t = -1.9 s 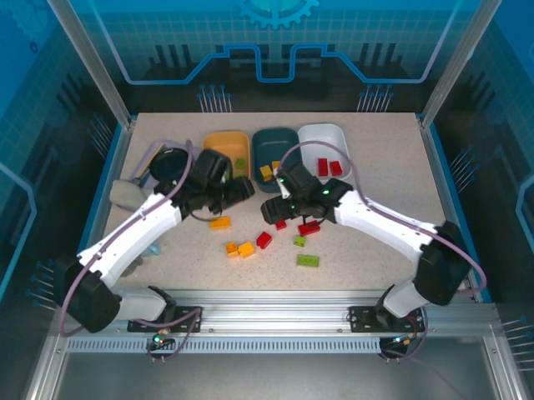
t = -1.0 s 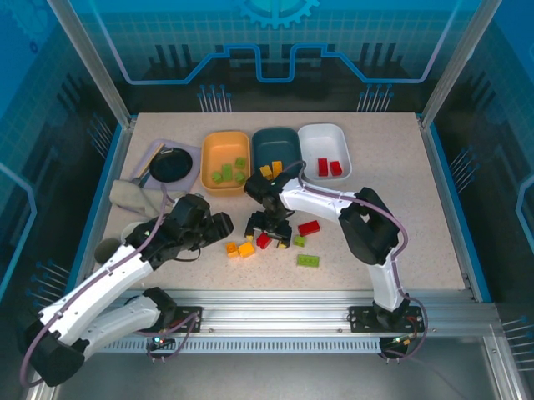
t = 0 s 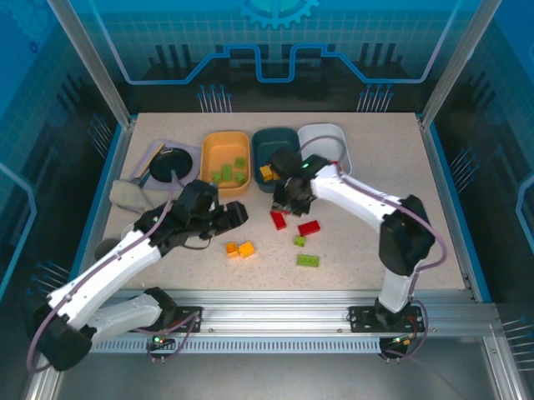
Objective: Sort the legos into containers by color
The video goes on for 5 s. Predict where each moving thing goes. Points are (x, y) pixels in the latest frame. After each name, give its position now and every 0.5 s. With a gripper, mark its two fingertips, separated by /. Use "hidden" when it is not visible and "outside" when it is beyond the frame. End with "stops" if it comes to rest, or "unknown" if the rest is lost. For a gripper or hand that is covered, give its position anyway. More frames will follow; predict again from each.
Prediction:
small red lego brick: (281, 209) (318, 152) (315, 160) (313, 168) stops
robot's left gripper: (223, 225)/(244, 215) (250, 181)/(272, 170) (250, 179)/(272, 168) (233, 200)/(256, 190) (214, 227)/(237, 217) (210, 245)/(233, 234) (223, 250)/(247, 241) (274, 254)/(300, 257) (290, 258)/(319, 266) (293, 261)/(320, 268) (295, 262)/(314, 266)
robot's right gripper: (280, 210)/(289, 213) (311, 152)/(318, 154) (308, 165)/(321, 170) (309, 150)/(325, 154) (281, 211)/(299, 204) (278, 239)/(304, 226) (287, 225)/(313, 219) (311, 214)/(338, 212) (339, 212)/(366, 211) stops

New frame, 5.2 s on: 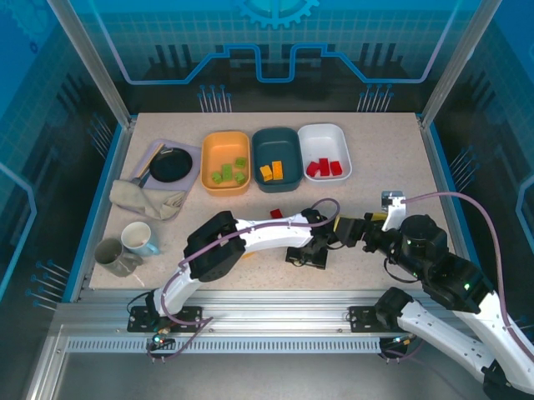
robot's left gripper: (294, 260)/(313, 264) (268, 215)/(289, 213) (216, 170)/(233, 162) (216, 154)/(231, 145) (217, 163)/(236, 152) (201, 146)/(222, 129) (171, 238)/(192, 217) (167, 246)/(189, 225) (166, 245)/(189, 224) (188, 233)/(210, 215) (223, 207)/(245, 193)
robot's right gripper: (338, 217)/(365, 215) (327, 202)/(353, 198) (269, 176)/(294, 175) (254, 156)/(277, 161) (262, 157)/(287, 162) (247, 194)/(273, 184) (212, 230)/(233, 211) (217, 237)/(236, 217) (218, 226)/(226, 217) (236, 202)/(244, 197) (286, 168)/(294, 168)

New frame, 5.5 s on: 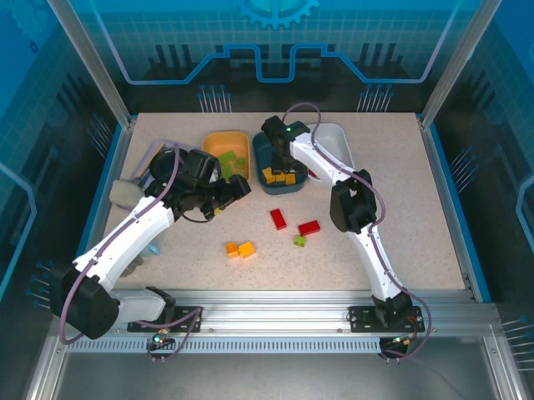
small green lego brick: (300, 241) hidden hidden hidden hidden hidden hidden hidden hidden (212, 168) (212, 168)
robot's left gripper: (224, 206)/(247, 192) (231, 210)/(254, 200) (273, 239)/(298, 241) (288, 240)/(310, 245) (294, 241)/(305, 244) (281, 220)/(291, 221) (223, 172)/(233, 171) (209, 162)/(219, 161) (209, 165)/(220, 164) (209, 160)/(226, 157) (206, 198)/(229, 185)
robot's right gripper: (281, 173)/(298, 172) (277, 159)/(297, 157) (324, 237)/(345, 235) (332, 248)/(351, 247) (332, 249)/(352, 248) (322, 245)/(340, 242) (275, 201)/(294, 198) (270, 167)/(287, 172) (274, 166)/(291, 171) (270, 200)/(291, 196) (269, 225)/(287, 217)

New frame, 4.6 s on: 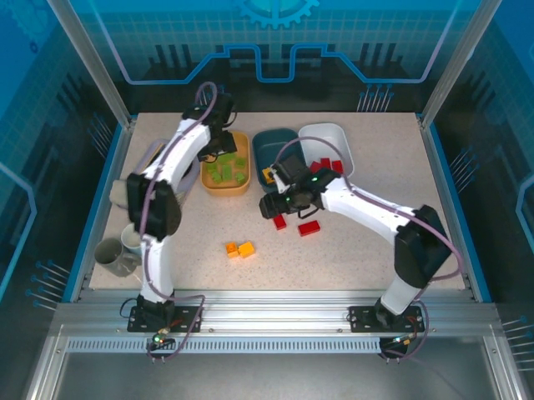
long red lego brick: (278, 219) (278, 219) (279, 220) hidden (316, 148) stops
small orange lego brick: (232, 249) (232, 249) (232, 249) (232, 249) (232, 249) (232, 249) (232, 249) (232, 249) (227, 248) (256, 182) (276, 152)
robot's left gripper: (207, 157)/(226, 152) (208, 214)/(231, 202) (207, 223)/(229, 210) (226, 209)/(248, 197) (235, 194)/(257, 183) (223, 213)/(246, 202) (213, 252)/(236, 237) (223, 255)/(237, 245) (223, 249)/(231, 244) (256, 181)/(264, 177) (269, 154)/(278, 151)
robot's right gripper: (267, 210)/(287, 205) (269, 224)/(285, 217) (275, 224)/(284, 220) (295, 175)/(304, 174) (311, 147)/(320, 149) (308, 146)/(323, 150) (281, 170)/(298, 168) (280, 232)/(296, 226) (282, 229)/(298, 224) (306, 182)/(322, 186) (310, 173)/(325, 180)

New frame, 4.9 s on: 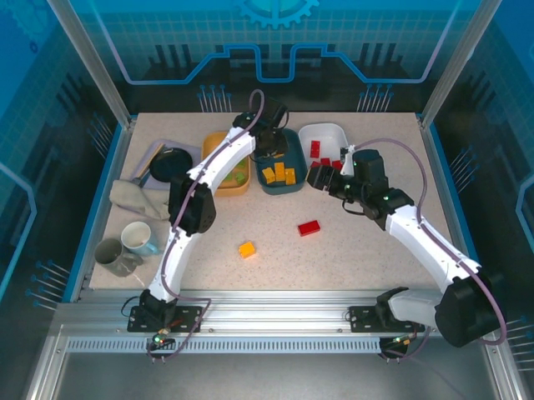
long red lego brick: (309, 227) (309, 227) (309, 227) (309, 227) (309, 227) (311, 220) (317, 198) (324, 165) (329, 146) stops
robot's left gripper: (272, 153)/(281, 150) (264, 160)/(276, 156) (263, 148)/(281, 141) (236, 198)/(259, 191) (227, 219)/(249, 213) (231, 229)/(252, 219) (245, 214)/(263, 200) (263, 183)/(281, 169) (258, 189)/(277, 176) (243, 199)/(265, 188) (205, 234)/(229, 223)
robot's right gripper: (309, 175)/(324, 181) (314, 182)/(330, 189) (312, 203)/(331, 211) (300, 217)/(317, 233) (304, 222)/(313, 234) (305, 225)/(311, 232) (328, 169)/(335, 174) (330, 143)/(338, 145) (323, 147)/(334, 150) (320, 132)/(338, 137) (265, 196)/(286, 188)

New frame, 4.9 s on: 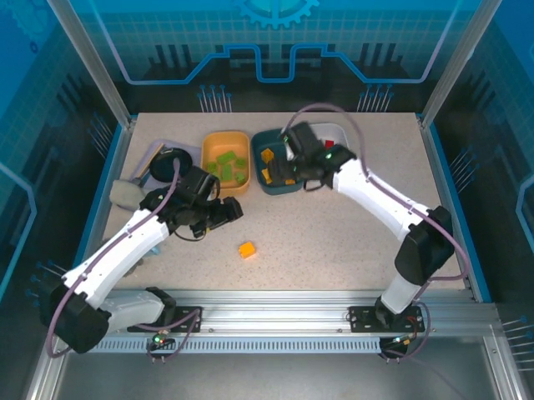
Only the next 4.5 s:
square orange lego brick: (246, 249) hidden hidden hidden hidden hidden hidden (283, 158) stops
robot's left gripper: (213, 226)/(237, 215) (187, 263)/(210, 248) (183, 271)/(204, 255) (192, 266)/(211, 251) (228, 221)/(245, 203) (234, 175)/(249, 158) (234, 172)/(248, 155) (232, 175)/(247, 158) (218, 200)/(234, 184) (193, 218)/(218, 203)
robot's right gripper: (275, 170)/(297, 165) (240, 258)/(260, 240) (238, 259)/(254, 247) (246, 249)/(256, 242) (274, 170)/(285, 169) (272, 158)/(282, 160) (279, 156)/(288, 160) (272, 153)/(289, 161) (280, 149)/(304, 157) (337, 195)/(368, 201)

